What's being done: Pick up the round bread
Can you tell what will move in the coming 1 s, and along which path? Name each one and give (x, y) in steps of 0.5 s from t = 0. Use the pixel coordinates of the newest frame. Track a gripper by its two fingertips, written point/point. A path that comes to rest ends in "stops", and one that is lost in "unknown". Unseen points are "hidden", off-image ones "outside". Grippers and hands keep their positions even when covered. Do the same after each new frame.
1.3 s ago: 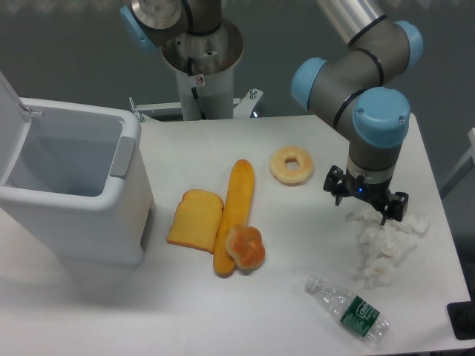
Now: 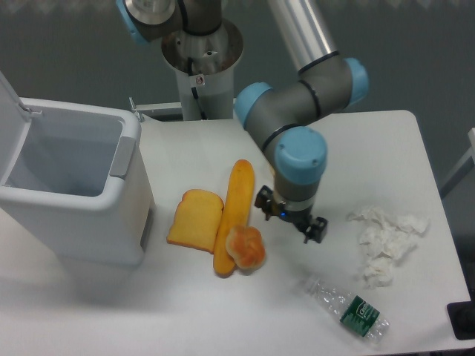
robot gripper: (266, 220)/(306, 243) (226, 225)/(263, 248) (226, 233)/(248, 245)

